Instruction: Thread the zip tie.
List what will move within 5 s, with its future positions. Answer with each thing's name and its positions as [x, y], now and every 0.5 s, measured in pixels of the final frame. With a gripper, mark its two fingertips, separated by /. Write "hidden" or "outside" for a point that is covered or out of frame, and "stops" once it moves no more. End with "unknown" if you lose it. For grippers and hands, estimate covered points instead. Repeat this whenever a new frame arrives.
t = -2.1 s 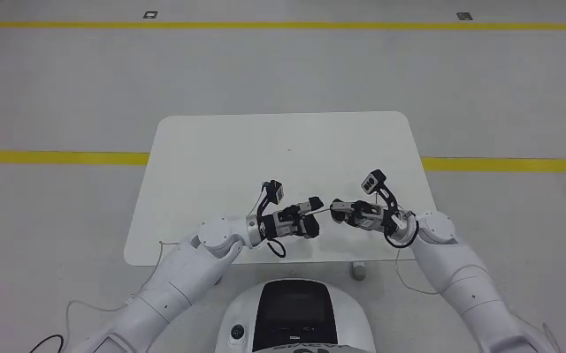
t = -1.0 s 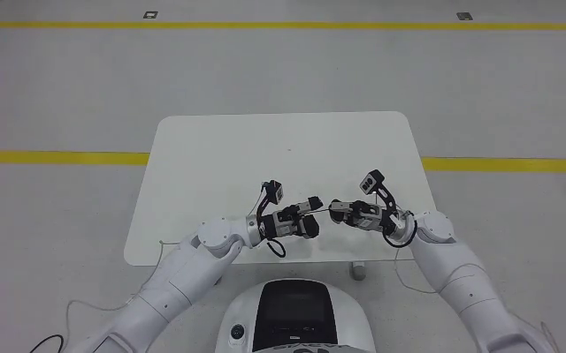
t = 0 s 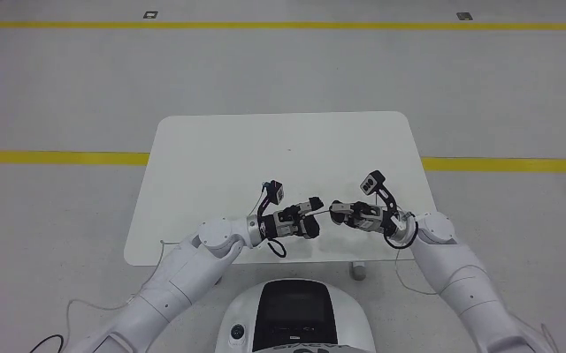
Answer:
robot's left gripper: [317, 227]/[319, 202] [318, 226]/[320, 202] [320, 225]/[323, 204] [322, 223]/[324, 207] [323, 223]/[325, 207] [323, 222]/[326, 208] [324, 220]/[326, 208] stops

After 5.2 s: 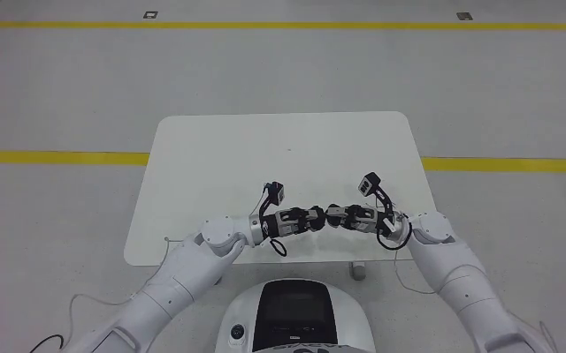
black zip tie: [312, 215] [312, 215] [310, 212] [305, 210] [301, 212] [299, 211] stops
robot's left gripper: [325, 215]/[325, 213] [325, 214]/[325, 214] [323, 211]/[323, 211] [319, 205]/[319, 204] [313, 209]/[313, 209] [313, 207]/[313, 207] stops
robot's right gripper: [325, 212]/[324, 212] [325, 211]/[325, 212] [331, 200]/[325, 212] [343, 189]/[328, 217] [343, 189]/[328, 217] [343, 189]/[328, 217] [343, 189]/[328, 217] [362, 178]/[352, 201] [363, 178]/[353, 201] [367, 167]/[369, 191] [366, 169]/[386, 193]

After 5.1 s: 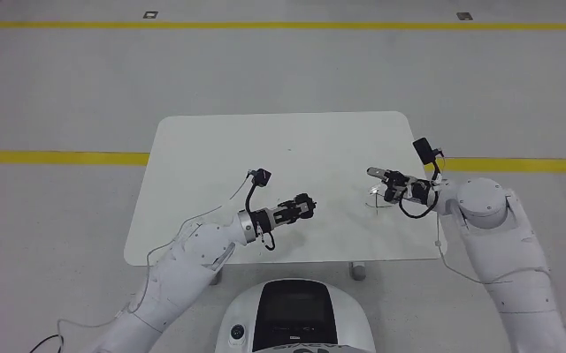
robot's right gripper: [366, 169]/[386, 193] [367, 158]/[398, 178] [366, 158]/[401, 177] [360, 180]/[402, 188] [361, 187]/[403, 194] [360, 188]/[402, 195] [357, 188]/[399, 194] [358, 187]/[401, 192] [366, 189]/[393, 194] [373, 193]/[381, 194] [373, 195]/[379, 196]

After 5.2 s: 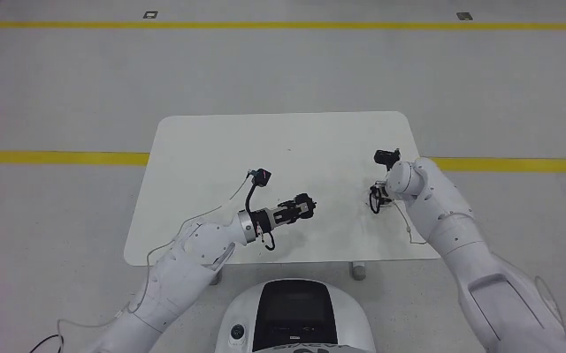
black zip tie: [377, 204] [377, 204] [376, 204] [376, 199] [382, 197] [381, 195] [367, 190] [358, 185] [353, 178] [355, 174] [354, 170]
robot's right gripper: [373, 196]/[377, 196] [372, 197]/[378, 198] [374, 197]/[375, 197] [374, 192]/[374, 192] [380, 189]/[380, 190] [379, 188]/[380, 188] [362, 185]/[363, 185] [357, 180]/[357, 180] [351, 172]/[351, 172] [352, 167]/[352, 167] [353, 160]/[353, 160]

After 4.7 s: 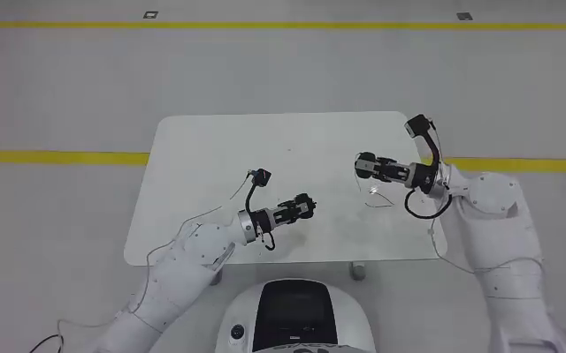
black zip tie: [302, 207] [302, 207] [302, 207] [302, 209] [305, 219] [308, 224] [313, 219] [314, 214] stops
black zip tie: [356, 172] [353, 168] [350, 164] [348, 161] [344, 164] [340, 167] [334, 173] [331, 176] [330, 178] stops
robot's left gripper: [313, 203]/[314, 203] [313, 203]/[314, 203] [313, 203]/[314, 203] [313, 203]/[314, 203] [320, 215]/[320, 215] [317, 218]/[318, 218] [326, 215]/[326, 215] [327, 211]/[327, 211] [325, 208]/[325, 207] stops
robot's right gripper: [353, 164]/[353, 164] [353, 158]/[353, 158] [348, 154]/[349, 154] [348, 152]/[349, 152] [345, 154]/[345, 154] [342, 159]/[342, 159] [333, 164]/[334, 164] [331, 167]/[331, 167] [328, 172]/[328, 172] stops

